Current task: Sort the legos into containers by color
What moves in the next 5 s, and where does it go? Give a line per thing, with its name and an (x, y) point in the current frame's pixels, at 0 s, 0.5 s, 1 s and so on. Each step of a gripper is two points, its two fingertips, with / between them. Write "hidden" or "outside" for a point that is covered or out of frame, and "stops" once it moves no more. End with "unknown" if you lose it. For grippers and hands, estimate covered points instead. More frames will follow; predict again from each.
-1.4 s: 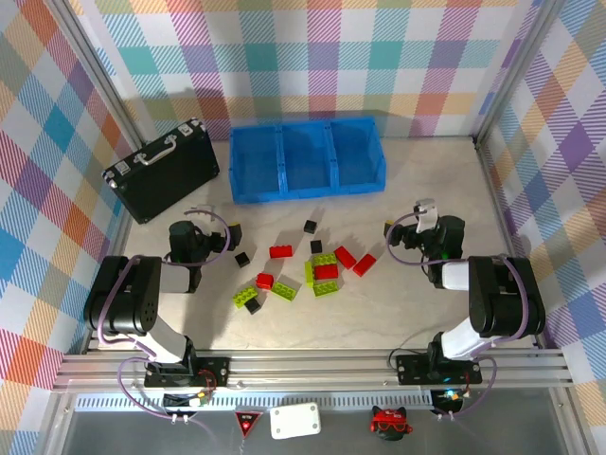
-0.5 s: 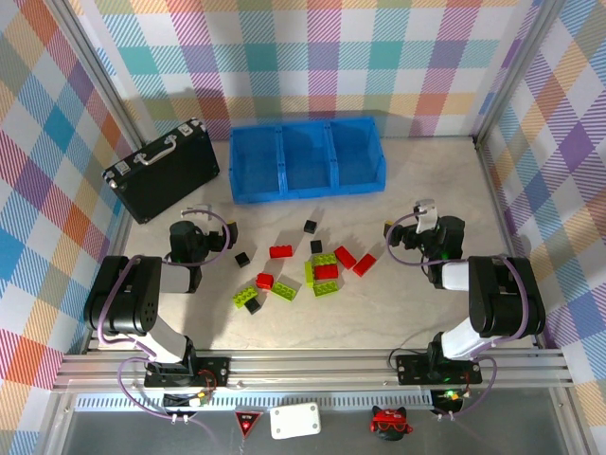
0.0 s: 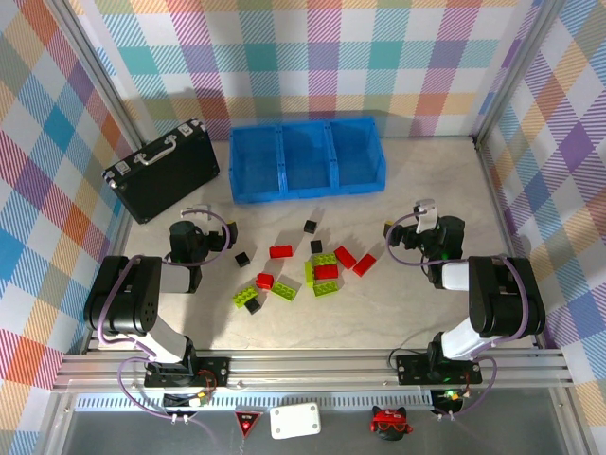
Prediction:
robot's left gripper: (199, 222)/(229, 222) (195, 220)/(227, 219) (186, 196)/(219, 188) (204, 218)/(234, 212) (206, 225)/(235, 219) (216, 228)/(247, 225) (219, 227)/(251, 226) (216, 227)/(248, 224) (217, 227)/(249, 224) stops
robot's right gripper: (389, 222)/(416, 216) (394, 215)/(423, 210) (395, 208)/(418, 211) (365, 226)/(380, 230) (358, 244)/(375, 251) (374, 251)/(390, 263) (372, 258)/(388, 271) (364, 262)/(379, 273) (358, 258)/(373, 269) stops

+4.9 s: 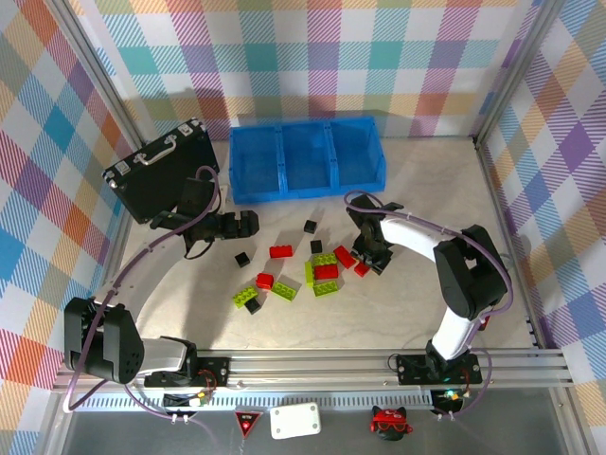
red lego brick: (365, 265) (366, 246) (366, 226) (366, 206) (356, 174) (356, 176) (365, 186) stops
robot's left gripper: (222, 227)/(253, 224) (222, 227)/(253, 224) (221, 227)/(252, 224) (219, 228)/(250, 225) (215, 240)/(247, 237) (215, 241)/(247, 238) (214, 240)/(246, 236) (215, 242)/(247, 237) (219, 241)/(252, 236) (225, 250)/(252, 242) (232, 260)/(251, 253)
robot's right gripper: (361, 261)/(374, 269) (361, 261)/(373, 269) (366, 256)/(376, 262) (363, 203)/(373, 206) (351, 166)/(360, 167) (352, 176)/(360, 177) (362, 187)/(372, 187) (363, 190)/(378, 190) (359, 173)/(375, 175) (367, 204)/(383, 207) (371, 211)/(387, 214)

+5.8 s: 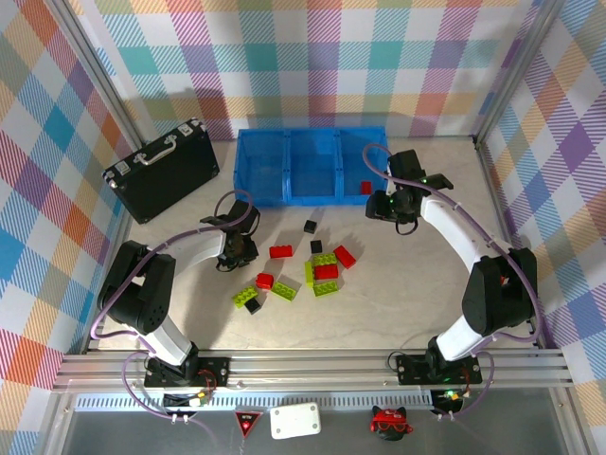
small black lego brick: (243, 260) (244, 252) hidden hidden (260, 191) stops
robot's left gripper: (237, 260)/(246, 257) (240, 245)/(249, 242) (251, 203)/(260, 200) (253, 181)/(261, 179) (253, 187)/(262, 185) (252, 185)/(265, 182) (241, 184)/(255, 180) (228, 206)/(242, 202) (221, 223)/(236, 219) stops
robot's right gripper: (371, 213)/(386, 215) (372, 213)/(387, 216) (377, 218)/(392, 221) (386, 225)/(402, 228) (390, 230)/(406, 233) (388, 232)/(404, 235) (375, 239)/(390, 242) (353, 245)/(368, 246) (341, 261)/(357, 257) stops

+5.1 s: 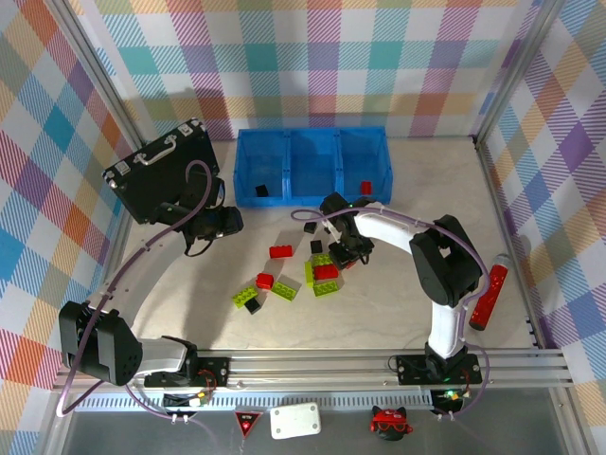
red lego brick: (345, 257) (345, 255) (345, 254) (346, 252) (356, 212) (362, 180) (354, 182) (352, 187) stops
robot's left gripper: (220, 227)/(235, 222) (220, 225)/(235, 221) (220, 226)/(235, 221) (220, 225)/(235, 221) (220, 227)/(235, 223) (219, 226)/(234, 222) (219, 228)/(234, 224) (222, 229)/(236, 225) (228, 232)/(243, 228) (230, 259)/(245, 255) (227, 284)/(243, 280)
robot's right gripper: (343, 265)/(356, 257) (344, 264)/(355, 257) (345, 263)/(354, 257) (345, 256)/(354, 251) (355, 216)/(365, 213) (363, 183)/(371, 181) (352, 185)/(360, 185) (350, 190)/(360, 190) (354, 171)/(367, 170) (361, 191)/(374, 191) (363, 210)/(376, 210)

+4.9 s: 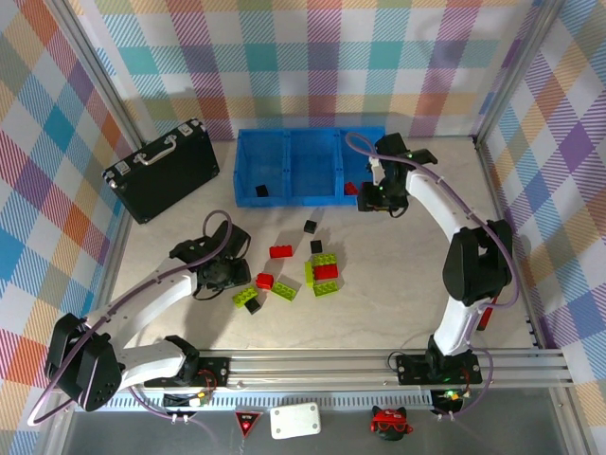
lime green lego brick: (244, 297) (244, 297) (244, 297) (244, 297) (245, 297) (246, 300) (246, 300) (246, 288) (271, 238) (303, 197) (317, 183)
robot's left gripper: (227, 280)/(242, 276) (231, 288)/(248, 283) (228, 295)/(254, 287) (229, 301)/(255, 291) (233, 298)/(256, 289) (229, 299)/(256, 289) (234, 301)/(255, 293) (234, 287)/(255, 281) (260, 237)/(280, 232) (294, 187)/(314, 184) (307, 174)/(326, 173)
robot's right gripper: (363, 209)/(376, 209) (363, 209)/(376, 209) (362, 209)/(375, 209) (362, 210)/(375, 210) (363, 213)/(376, 212) (363, 212)/(376, 212) (362, 214)/(375, 214) (365, 212)/(378, 211) (371, 218)/(385, 218) (378, 230)/(393, 229) (382, 232)/(396, 231)

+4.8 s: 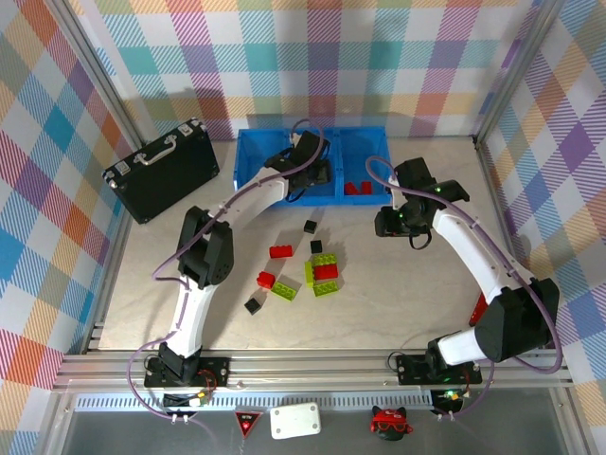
lime green lego brick: (309, 274) (309, 274) (309, 274) (309, 274) (309, 274) (309, 274) (309, 274) (309, 274) (309, 274) (307, 257) (304, 230)
robot's left gripper: (303, 173)/(323, 171) (307, 184)/(326, 184) (303, 188)/(327, 188) (297, 171)/(322, 170) (271, 219)/(295, 218) (241, 248)/(265, 242) (224, 255)/(247, 246) (224, 255)/(246, 246) (222, 260)/(245, 251) stops
robot's right gripper: (380, 231)/(395, 230) (383, 236)/(398, 236) (383, 237)/(397, 237) (375, 237)/(389, 237) (348, 250)/(362, 249) (319, 264)/(331, 262) (306, 275)/(319, 274) (303, 279)/(317, 279) (304, 282)/(315, 282) (304, 279)/(312, 279) (293, 255)/(301, 254)

